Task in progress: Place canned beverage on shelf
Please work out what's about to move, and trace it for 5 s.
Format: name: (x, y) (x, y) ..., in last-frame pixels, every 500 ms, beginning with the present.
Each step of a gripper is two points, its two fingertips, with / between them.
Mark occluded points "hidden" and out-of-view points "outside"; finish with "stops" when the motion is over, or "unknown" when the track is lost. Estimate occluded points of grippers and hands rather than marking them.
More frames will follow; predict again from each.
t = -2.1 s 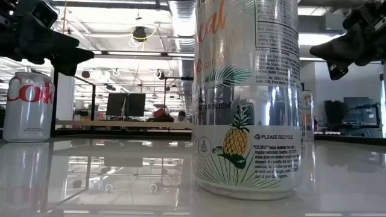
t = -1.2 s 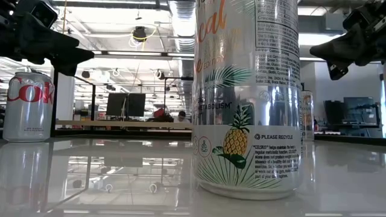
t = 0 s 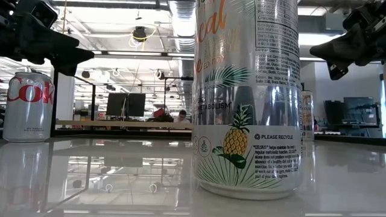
robot's left gripper: (91, 54)/(77, 44) (91, 54)/(76, 43) (90, 57)/(79, 38) (94, 41)/(83, 24) (93, 39)/(86, 27) (86, 29)/(76, 19) stops
robot's right gripper: (309, 52)/(308, 54) (309, 52)/(308, 54) (309, 50)/(307, 52) (310, 22)/(308, 25) outside outside outside (186, 8)/(184, 18) (202, 47)/(202, 56) (202, 45)/(200, 54) (197, 46)/(198, 53)

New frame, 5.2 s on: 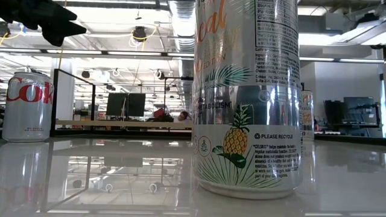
robot's right gripper: (197, 47)/(197, 52) (200, 45)/(199, 47) (208, 48)/(205, 55) (206, 51)/(205, 62) (207, 72)/(207, 80) (205, 72)/(206, 82) (203, 102)/(205, 106) (209, 88)/(210, 94) (206, 83)/(206, 91) (205, 83)/(205, 89) (192, 37)/(189, 48)

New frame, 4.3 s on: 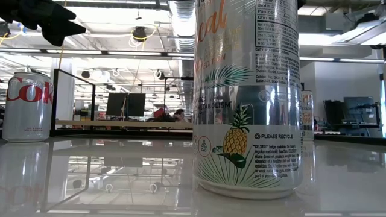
silver Diet Coke can: hidden hidden (177, 42) (170, 64) (174, 90) (178, 98) (182, 99) (183, 100) (181, 102) stops
robot's left gripper: (85, 29)/(76, 18) (86, 29)/(77, 19) (86, 30)/(77, 19) (86, 30)/(77, 20) (88, 35)/(80, 26) (92, 40)/(83, 32) stops
robot's right gripper: (205, 82)/(205, 90) (199, 62)/(197, 71) (176, 15)/(177, 25) (165, 48)/(169, 53) (165, 79)/(170, 83) (173, 84)/(180, 87) (175, 85)/(182, 88) (177, 86)/(184, 89) (175, 84)/(182, 88) (174, 69)/(181, 74) (163, 57)/(165, 60)

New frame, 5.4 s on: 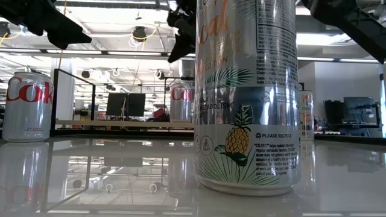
robot's left gripper: (91, 39)/(82, 31) (91, 39)/(82, 31) (91, 39)/(82, 31) (91, 39)/(82, 31) (91, 39)/(82, 31) (90, 40)/(82, 28) (61, 51)/(56, 42) (42, 64)/(38, 55) (43, 69)/(41, 60) (41, 76)/(38, 70) (36, 81)/(31, 76)
robot's right gripper: (168, 64)/(168, 64) (171, 85)/(171, 85) (176, 87)/(176, 87) (178, 88)/(178, 88) (175, 83)/(175, 83) (199, 31)/(199, 31) outside outside (282, 44)/(282, 45) (278, 71)/(278, 71) (274, 66)/(274, 66)

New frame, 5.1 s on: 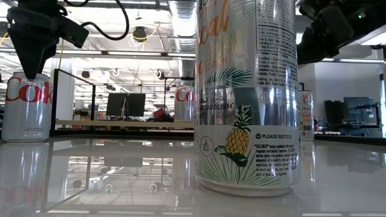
silver Diet Coke can: (28, 107) (30, 105) (52, 97) (122, 81) (168, 87) (174, 92) (179, 97) stops
robot's left gripper: (35, 81)/(30, 76) (34, 80)/(29, 76) (55, 69)/(53, 63) (117, 62)/(118, 54) (168, 70)/(169, 64) (176, 79)/(177, 75) (173, 80)/(174, 76) (174, 80)/(175, 76) (177, 80)/(178, 75) (176, 79)/(178, 75) (170, 71)/(171, 68)
robot's right gripper: (274, 66)/(274, 66) (274, 66)/(274, 66) (274, 66)/(274, 66) (274, 67)/(274, 67) (274, 68)/(274, 68) (273, 77)/(273, 77) (270, 73)/(270, 73) stops

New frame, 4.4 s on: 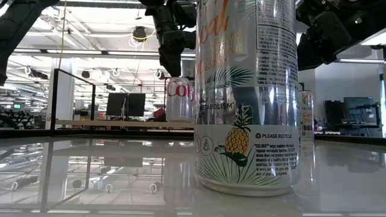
robot's left gripper: (177, 79)/(178, 75) (175, 70)/(177, 67) (155, 85)/(156, 83) (163, 90)/(164, 87) (166, 90)/(167, 87) (148, 74)/(149, 70) (130, 10)/outside (91, 26)/(78, 9) (80, 17)/outside (83, 27)/(73, 13) (83, 28)/(74, 14)
robot's right gripper: (270, 73)/(270, 74) (270, 74)/(270, 74) (277, 70)/(277, 70) (279, 71)/(279, 71) (276, 79)/(276, 79) (276, 78)/(276, 78) (260, 56)/(260, 56) (247, 43)/(247, 43) (235, 33)/(237, 35) (224, 69)/(233, 75) (216, 92)/(227, 95)

